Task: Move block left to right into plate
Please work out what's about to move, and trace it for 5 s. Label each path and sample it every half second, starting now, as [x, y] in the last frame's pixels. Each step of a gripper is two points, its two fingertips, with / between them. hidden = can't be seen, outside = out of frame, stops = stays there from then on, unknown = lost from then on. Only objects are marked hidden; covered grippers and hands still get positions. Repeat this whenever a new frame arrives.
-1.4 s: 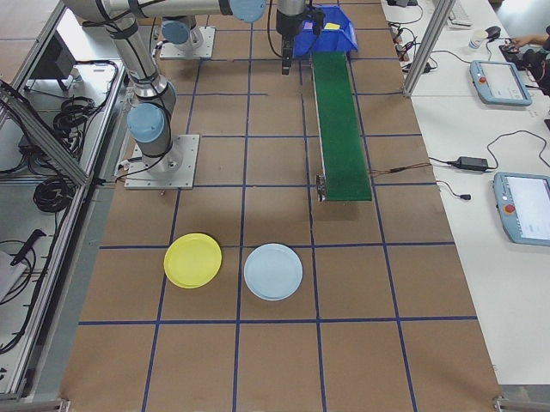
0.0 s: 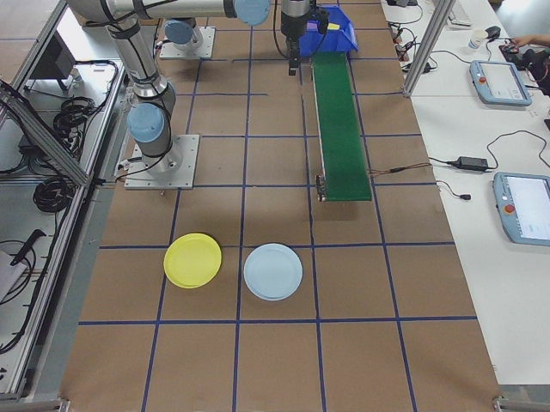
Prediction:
purple block: hidden hidden hidden hidden hidden hidden hidden hidden hidden [322, 3] [325, 19]
robot's left gripper: [314, 11]/[312, 21] [316, 15]/[314, 24] [318, 24]/[315, 33] [314, 32]/[311, 41] [316, 31]/[312, 40] [318, 27]/[315, 37] [317, 28]/[314, 38] [312, 39]/[311, 42] [316, 28]/[316, 31] [325, 1]/[324, 4] [330, 28]/[330, 30]

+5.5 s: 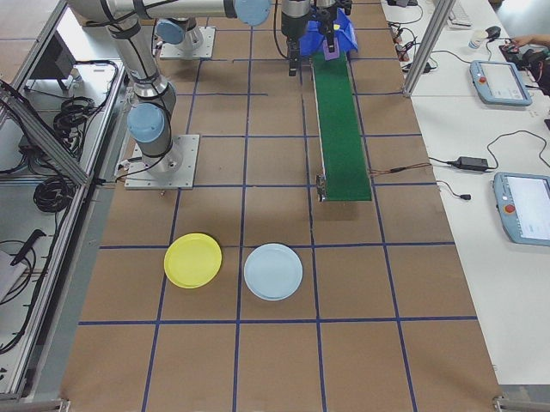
purple block: [331, 50] [334, 58] [336, 65] [337, 69] hidden hidden hidden hidden hidden hidden hidden
yellow block: [332, 29] [332, 29] [332, 29] [332, 29] [332, 29] [332, 28] [333, 28] [332, 34] [330, 41] [331, 48] [332, 57]
robot's left gripper: [335, 47]/[335, 55] [338, 34]/[338, 44] [334, 8]/[337, 17] [334, 15]/[335, 24] [336, 26]/[335, 35] [336, 36]/[335, 41] [336, 34]/[336, 37] [342, 9]/[341, 12] [333, 40]/[333, 43] [334, 47]/[334, 55] [334, 20]/[333, 30]
robot's right gripper: [291, 59]/[293, 76] [291, 59]/[293, 76] [291, 59]/[293, 76] [297, 60]/[298, 78] [316, 85]/[314, 108] [339, 120]/[339, 145] [349, 132]/[350, 157] stops

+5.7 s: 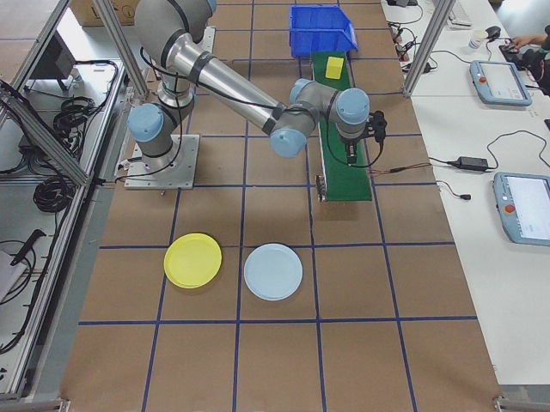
purple block: hidden hidden [345, 132] [346, 138] [347, 144] [347, 150] [348, 156] [348, 175] [334, 199] [305, 227] [278, 255]
yellow block: [334, 68] [335, 73] [336, 78] [337, 83] [338, 88] [339, 93] [340, 99] hidden hidden hidden [344, 124]
robot's right gripper: [350, 133]/[352, 158] [354, 138]/[356, 163] [356, 137]/[358, 162] [353, 129]/[356, 153] [351, 130]/[356, 154] [351, 138]/[355, 161] [349, 153]/[351, 160] [349, 173]/[351, 179] [329, 205]/[330, 211] [287, 242]/[288, 254] [274, 243]/[275, 271]

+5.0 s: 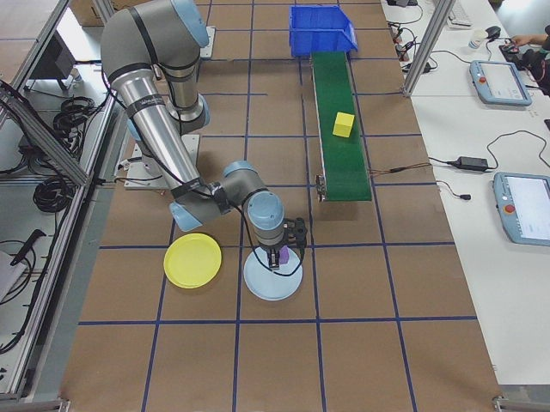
yellow block: [344, 124] hidden hidden hidden [347, 153] [348, 161] [346, 169] [313, 186] [260, 208] [211, 231] [189, 257]
robot's right gripper: [274, 243]/[275, 270] [286, 227]/[288, 254] [330, 170]/[333, 195] [352, 140]/[350, 165] [363, 141]/[359, 165] [363, 147]/[359, 169] [354, 169]/[353, 175] [324, 187]/[324, 192] [261, 208]/[259, 214] [210, 231]/[207, 240] [197, 244]/[184, 270]

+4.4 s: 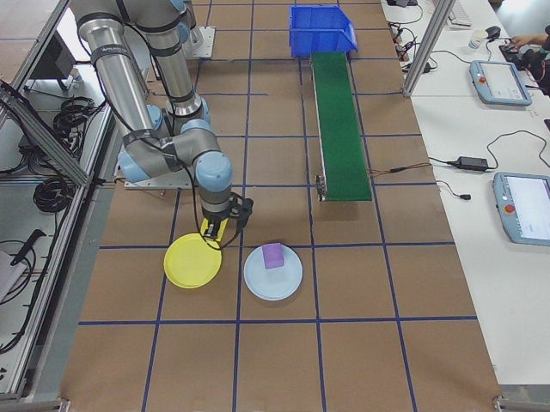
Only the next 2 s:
yellow block: [213, 228] [191, 254] [190, 258] stops
robot's right gripper: [216, 229]/[213, 237] [196, 243]/[184, 268] [203, 242]/[190, 268] [252, 204]/[241, 230] [299, 123]/[295, 144]

